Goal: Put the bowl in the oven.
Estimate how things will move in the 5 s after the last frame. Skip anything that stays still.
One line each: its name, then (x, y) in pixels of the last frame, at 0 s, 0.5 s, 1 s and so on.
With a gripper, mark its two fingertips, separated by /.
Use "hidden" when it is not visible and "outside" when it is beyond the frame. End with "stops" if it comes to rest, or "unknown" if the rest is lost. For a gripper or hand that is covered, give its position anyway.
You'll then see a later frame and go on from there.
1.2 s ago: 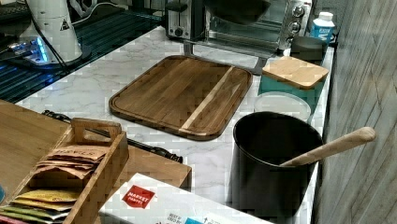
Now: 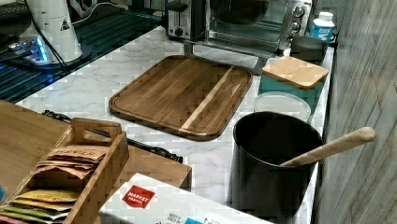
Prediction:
black bowl: (239, 9) (239, 13) (239, 17) (242, 19) (246, 19) (249, 14) (250, 13) (247, 16) (244, 19) (242, 21) (241, 22)
robot gripper: outside outside (231, 18)/(234, 15) (235, 19)/(237, 16) (241, 20)/(243, 17) (242, 20)/(245, 17) (244, 20)/(249, 17) (249, 21)/(256, 17) (253, 22)/(262, 18) (254, 19)/(265, 15) (254, 17)/(265, 13)

